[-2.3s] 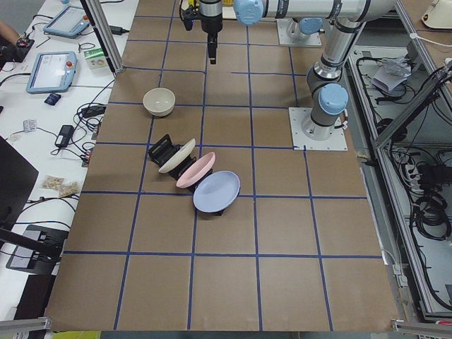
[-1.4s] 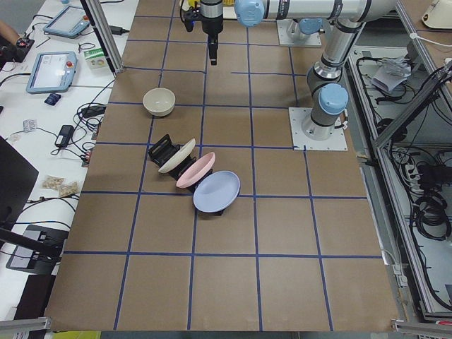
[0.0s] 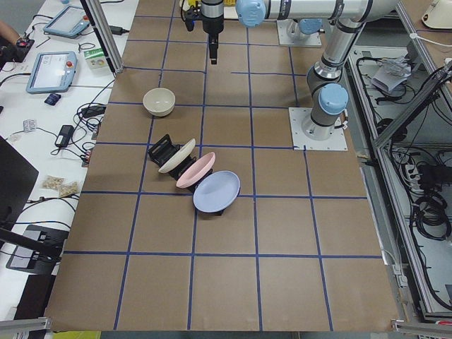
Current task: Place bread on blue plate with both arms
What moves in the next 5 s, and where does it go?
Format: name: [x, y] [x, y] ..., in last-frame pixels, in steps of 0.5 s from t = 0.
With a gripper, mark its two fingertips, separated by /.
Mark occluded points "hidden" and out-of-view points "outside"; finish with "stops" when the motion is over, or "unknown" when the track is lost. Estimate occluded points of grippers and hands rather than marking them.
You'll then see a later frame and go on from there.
blue plate: [216, 191] [216, 191] [216, 191] [216, 191] [216, 191] [216, 191] [216, 191] [218, 192] [221, 192] [224, 193] [232, 192]
left gripper: [214, 64]/[213, 59] [214, 83]/[216, 77] [215, 103]/[218, 98] [228, 147]/[231, 140] [238, 187]/[241, 179] [233, 202]/[235, 193] [228, 216]/[229, 207] [226, 221]/[228, 213] [227, 221]/[228, 214] [228, 221]/[229, 216] [234, 217]/[235, 213]

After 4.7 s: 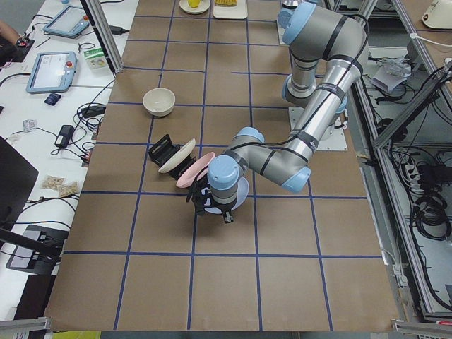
blue plate: [225, 193] [236, 192] [224, 156] [209, 117] [193, 77] [194, 65] [196, 57] [203, 64] [205, 66] stops
yellow ridged bread: [225, 1] [225, 1] hidden hidden hidden hidden hidden hidden hidden [208, 16] [210, 30]
left gripper: [228, 221]/[229, 216] [238, 215]/[238, 211] [226, 177]/[227, 173] [211, 134]/[213, 131] [196, 91]/[199, 88] [197, 79]/[200, 76] [201, 70]/[202, 68] [205, 75]/[206, 73] [203, 77]/[205, 74] [200, 79]/[202, 74] [201, 74]/[203, 69]
right gripper: outside outside outside outside outside outside outside outside outside [203, 18]/[203, 13] [205, 32]/[206, 27]

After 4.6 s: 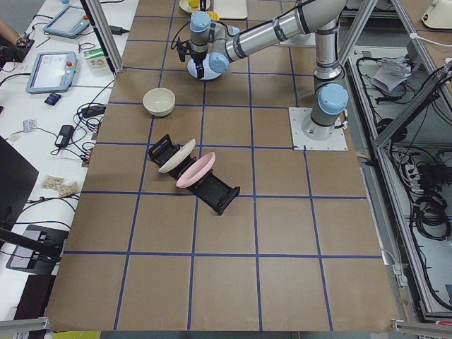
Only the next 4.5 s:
yellow ridged bread: [208, 16] [210, 31] [213, 47] [212, 57] [208, 62] [205, 66] stops
left gripper: [200, 79]/[202, 74] [201, 73]/[203, 68] [203, 68]/[203, 62] [206, 65]/[206, 59] [211, 65]/[210, 59] [215, 64]/[215, 59] stops
right gripper: [203, 18]/[203, 13] [205, 34]/[206, 29] [207, 49]/[209, 44] [206, 55]/[207, 50] [202, 53]/[203, 48] [198, 52]/[198, 45] outside outside outside outside

